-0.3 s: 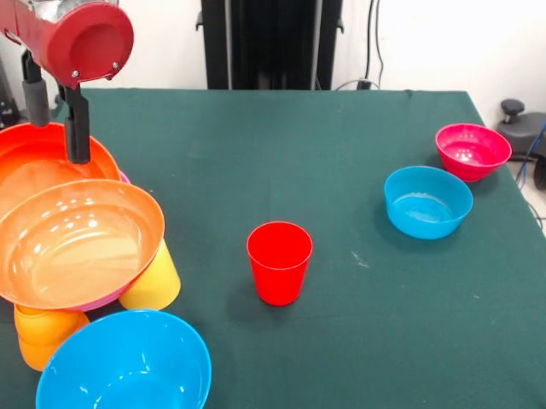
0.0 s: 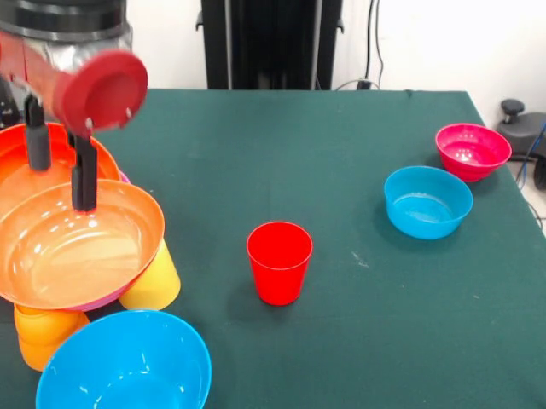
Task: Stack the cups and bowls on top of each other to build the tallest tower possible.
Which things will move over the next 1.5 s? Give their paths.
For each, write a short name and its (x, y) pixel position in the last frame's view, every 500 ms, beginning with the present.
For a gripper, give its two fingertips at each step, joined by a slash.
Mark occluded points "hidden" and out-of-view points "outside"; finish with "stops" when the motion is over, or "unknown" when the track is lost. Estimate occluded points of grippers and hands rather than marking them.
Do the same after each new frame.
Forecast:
gripper: (73, 192)/(41, 163) (120, 291)/(84, 261) (206, 306)/(169, 279) (260, 298)/(220, 271)

